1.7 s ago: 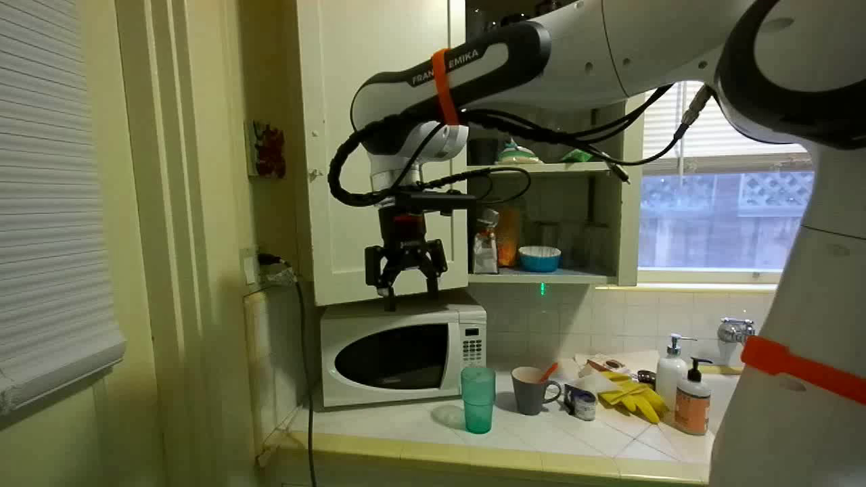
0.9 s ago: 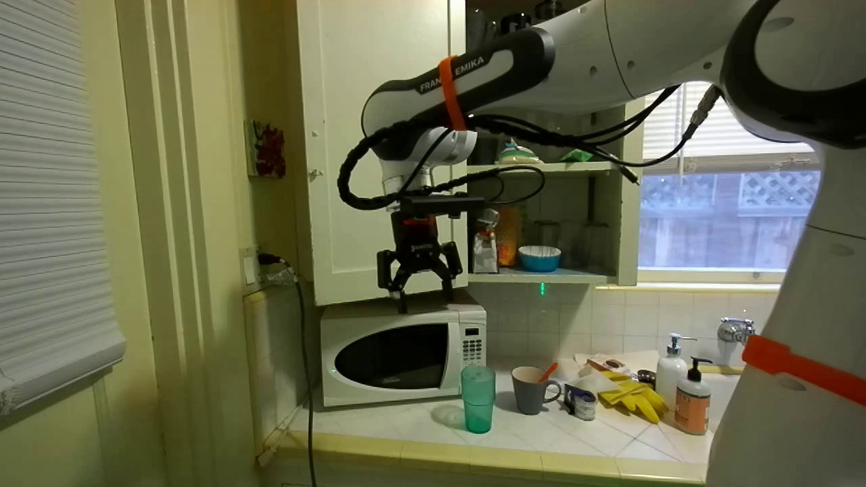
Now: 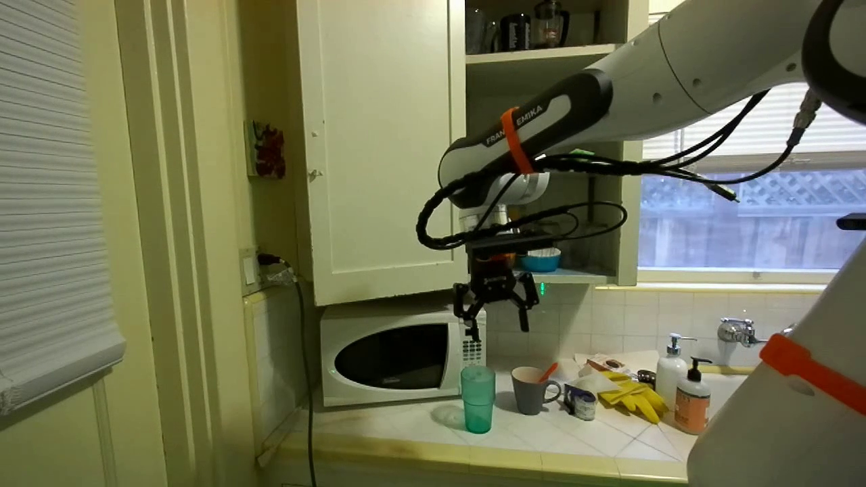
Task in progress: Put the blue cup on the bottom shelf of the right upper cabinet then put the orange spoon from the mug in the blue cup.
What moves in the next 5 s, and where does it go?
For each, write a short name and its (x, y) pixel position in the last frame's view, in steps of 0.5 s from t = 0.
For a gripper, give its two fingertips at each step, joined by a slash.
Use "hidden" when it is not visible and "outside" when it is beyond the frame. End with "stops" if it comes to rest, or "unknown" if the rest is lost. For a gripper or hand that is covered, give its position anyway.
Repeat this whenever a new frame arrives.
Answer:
gripper: (525, 331)/(480, 340) (533, 337)/(487, 346) (557, 350)/(513, 352) (561, 363)/(518, 362) (562, 367)/(520, 365) (552, 374)/(513, 369) (538, 381)/(502, 375) (525, 384)/(490, 377) (515, 394)/(490, 387) (502, 392)/(498, 391) (499, 390)/(498, 389)

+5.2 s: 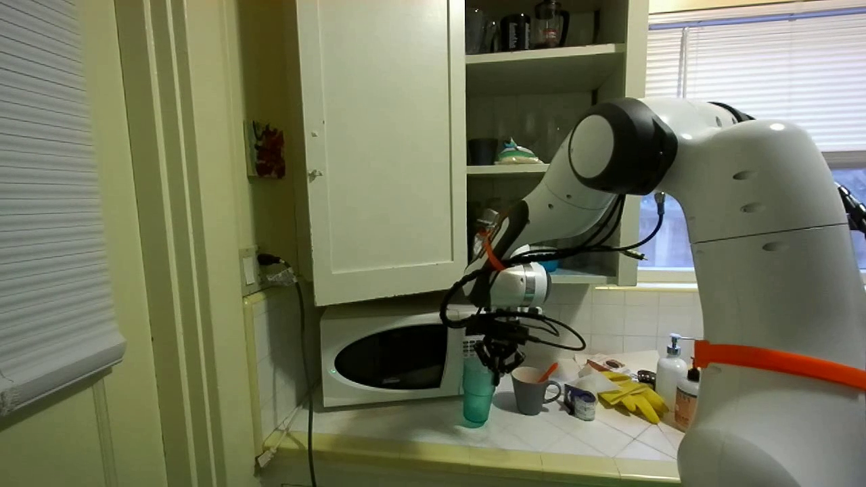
translucent blue-green cup: (479, 390) (483, 369) (493, 343) (502, 316) (507, 294) (509, 285) (510, 277) (511, 270) (511, 264) (510, 255) (516, 254)
gripper: (497, 385)/(495, 385) (501, 365)/(499, 365) (512, 335)/(510, 334) (524, 308)/(523, 308) (528, 288)/(527, 287) (528, 278)/(527, 277) (530, 271)/(529, 270) (533, 264)/(531, 264) (531, 256)/(530, 256) (531, 247)/(529, 247) (536, 247)/(534, 247)

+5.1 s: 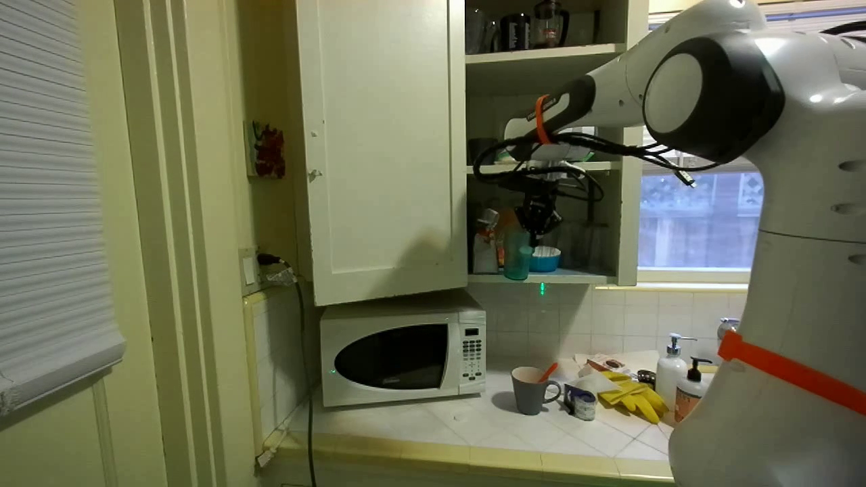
gripper: (536, 247)/(534, 247) (536, 244)/(534, 244) (534, 243)/(533, 242) (533, 242)/(531, 242) (533, 242)/(529, 241) (538, 246)/(519, 241) (539, 242)/(512, 234) (534, 233)/(507, 224) (534, 226)/(506, 218) (542, 224)/(510, 214) (564, 253)/(530, 240)

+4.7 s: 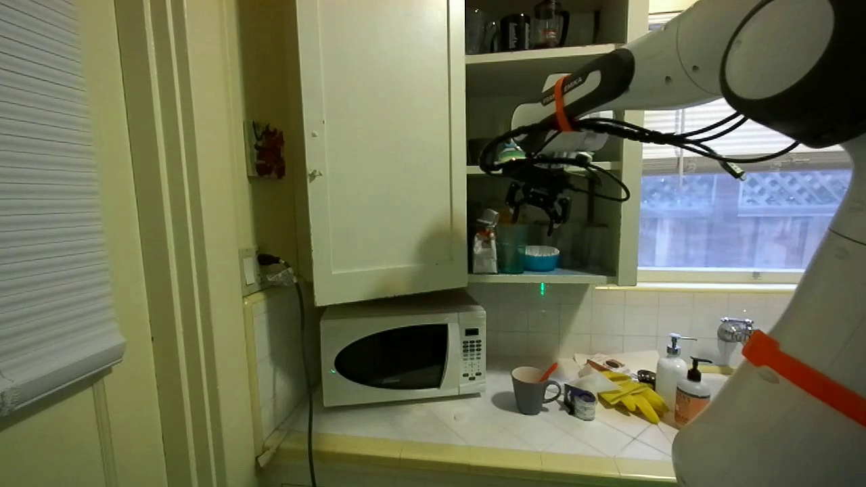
gripper: (550, 236)/(517, 224) (576, 268)/(542, 255) (583, 306)/(549, 290) (583, 311)/(549, 296) (589, 341)/(555, 327) (589, 361)/(555, 350) (587, 370)/(552, 360) (581, 373)/(549, 364) (565, 370)/(549, 365) (563, 371)/(545, 364) (555, 371)/(543, 367)

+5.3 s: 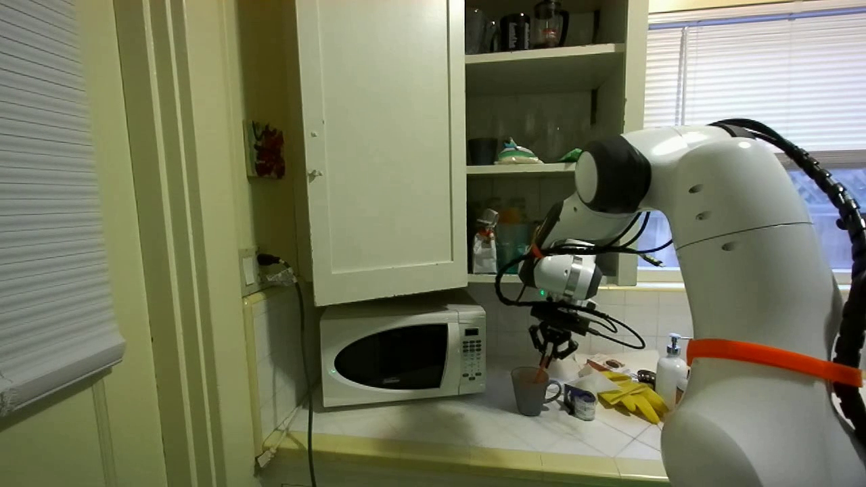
orange spoon: (536, 380) (536, 380) (536, 380) (536, 380) (536, 380) (536, 380) (535, 379) (533, 376) (531, 372) (528, 363) (525, 354)
gripper: (548, 368)/(543, 366) (556, 370)/(534, 361) (562, 370)/(530, 357) (558, 374)/(532, 364) (552, 374)/(536, 368) (551, 372)/(536, 366) (549, 368)/(530, 362) (547, 363)/(533, 359) (542, 362)/(538, 361) (543, 361)/(539, 360) (537, 334)/(533, 333)

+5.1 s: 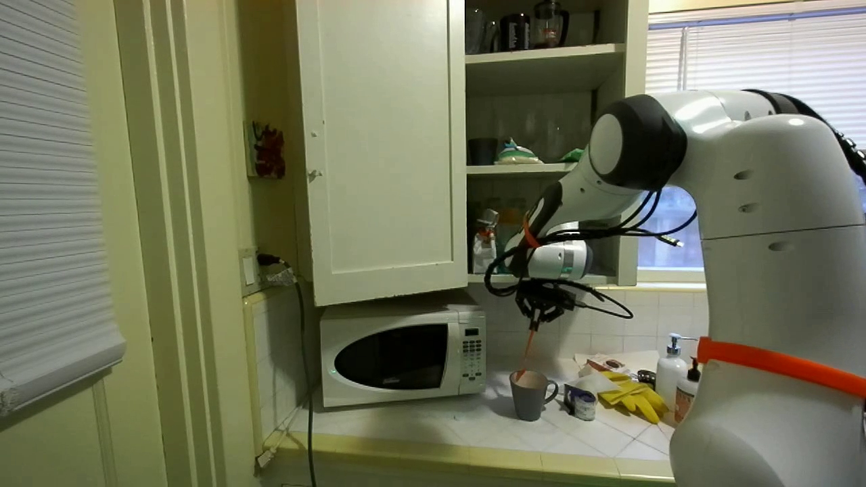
orange spoon: (525, 353) (522, 342) (526, 337) (531, 329) (526, 318) (527, 298) (531, 275) (528, 255) (518, 239) (516, 227) (518, 216)
gripper: (536, 330)/(532, 329) (532, 321)/(529, 320) (538, 313)/(534, 312) (540, 307)/(536, 306) (535, 293)/(531, 292) (536, 277)/(532, 276) (538, 248)/(534, 248) (539, 232)/(534, 232) (533, 216)/(529, 215) (530, 199)/(526, 199) (529, 187)/(525, 187)

